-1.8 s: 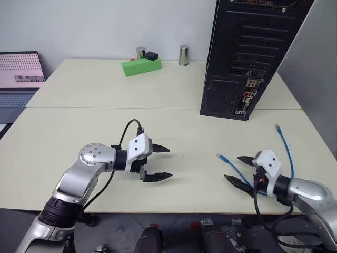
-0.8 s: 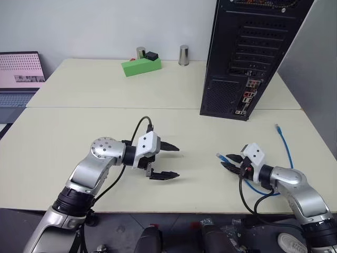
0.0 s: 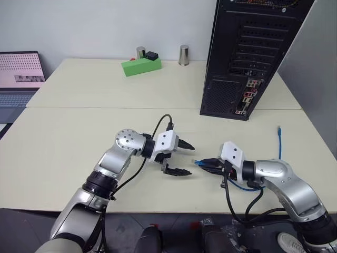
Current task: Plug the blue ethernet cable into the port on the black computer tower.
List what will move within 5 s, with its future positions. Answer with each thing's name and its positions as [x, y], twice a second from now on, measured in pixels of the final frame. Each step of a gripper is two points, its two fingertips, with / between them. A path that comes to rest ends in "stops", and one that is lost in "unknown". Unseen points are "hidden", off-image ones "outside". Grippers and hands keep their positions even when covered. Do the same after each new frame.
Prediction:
blue ethernet cable: [246, 164] [245, 164] [245, 164] [245, 162] [245, 161] [245, 161] [246, 162] [253, 159] [260, 157] [267, 145] [270, 139]
left gripper: [195, 149]/[192, 173] [196, 154]/[193, 168] [194, 158]/[193, 162] [197, 154]/[195, 159] [200, 150]/[196, 155] [200, 148]/[196, 154] [199, 145]/[196, 152] [196, 129]/[199, 142] [193, 114]/[201, 132] [201, 106]/[212, 122] [205, 100]/[217, 115]
right gripper: [200, 161]/[198, 165] [198, 159]/[197, 164] [198, 159]/[196, 163] [201, 155]/[196, 163] [203, 151]/[196, 163] [203, 152]/[198, 160] [206, 151]/[203, 155] [221, 142]/[218, 145] [236, 133]/[232, 135] [246, 111]/[242, 112] [250, 100]/[246, 101]

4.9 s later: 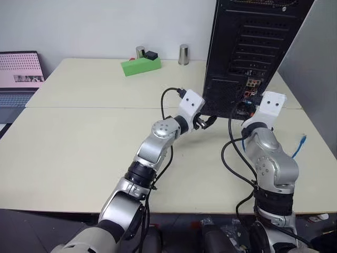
blue ethernet cable: [269, 140] [271, 138] [271, 138] [272, 138] [271, 139] [272, 138] [272, 137] [271, 136] [270, 135] stops
right gripper: [250, 101]/[246, 102] [250, 98]/[246, 99] [250, 97]/[247, 99] [251, 97]/[247, 98] [250, 97]/[246, 99] [251, 96]/[247, 98] [250, 95]/[247, 96] [249, 93]/[245, 95] [247, 92]/[244, 93] [247, 91]/[243, 93] [252, 88]/[242, 90]

